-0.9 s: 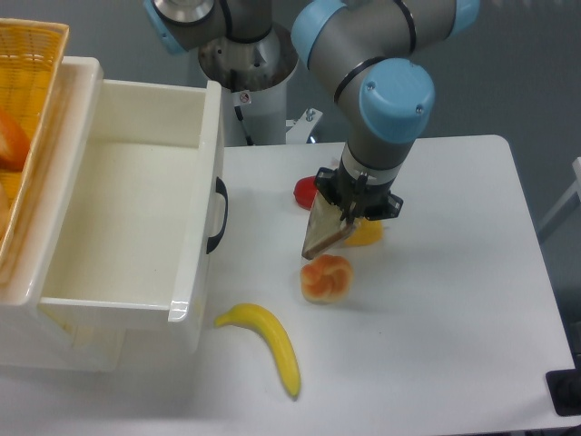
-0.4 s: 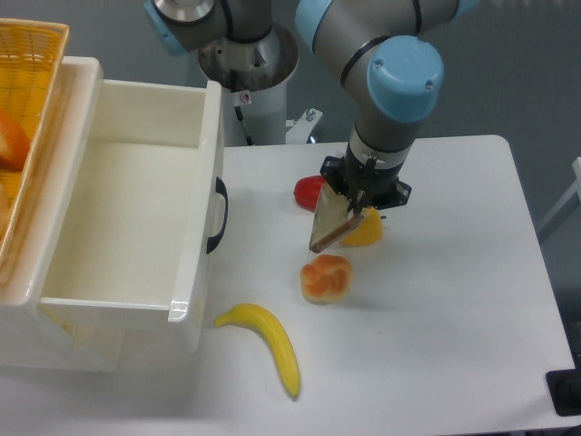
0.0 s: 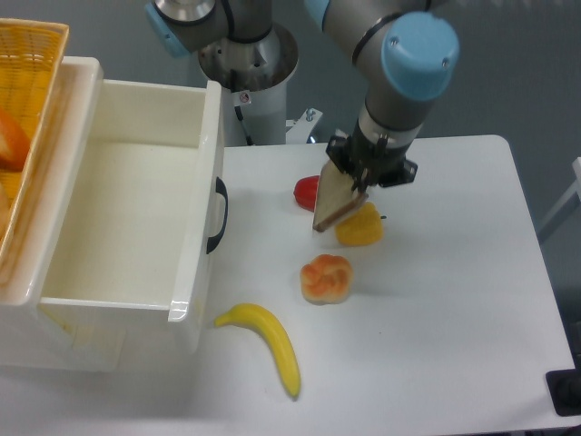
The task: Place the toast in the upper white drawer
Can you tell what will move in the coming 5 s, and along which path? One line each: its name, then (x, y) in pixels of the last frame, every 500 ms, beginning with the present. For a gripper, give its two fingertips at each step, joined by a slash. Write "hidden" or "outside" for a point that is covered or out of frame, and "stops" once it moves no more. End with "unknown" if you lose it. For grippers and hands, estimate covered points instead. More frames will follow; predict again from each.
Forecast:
plastic-wrapped toast slice: (337, 196) (316, 147) (266, 103) (236, 88) (214, 87) (199, 114) (182, 148) (161, 168) (141, 174) (126, 178) (117, 182)
gripper: (367, 196)/(363, 194) (345, 139)/(341, 137) (292, 91)/(287, 89) (261, 67)/(257, 65) (243, 73)/(238, 71) (230, 103)/(225, 100) (213, 139)/(208, 136) (193, 162)/(186, 159) (172, 168)/(165, 165) (158, 178)/(151, 175) (151, 179)/(142, 174)

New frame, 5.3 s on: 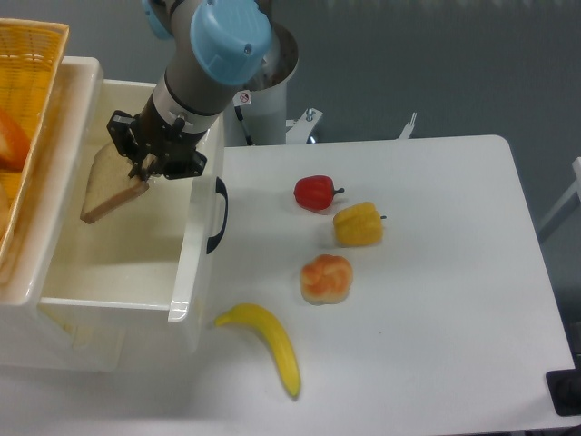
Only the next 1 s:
plastic-wrapped toast slice: (112, 182) (143, 215) (151, 226)
gripper: (148, 179)/(136, 173) (152, 181)/(133, 171) (162, 180)/(136, 166)

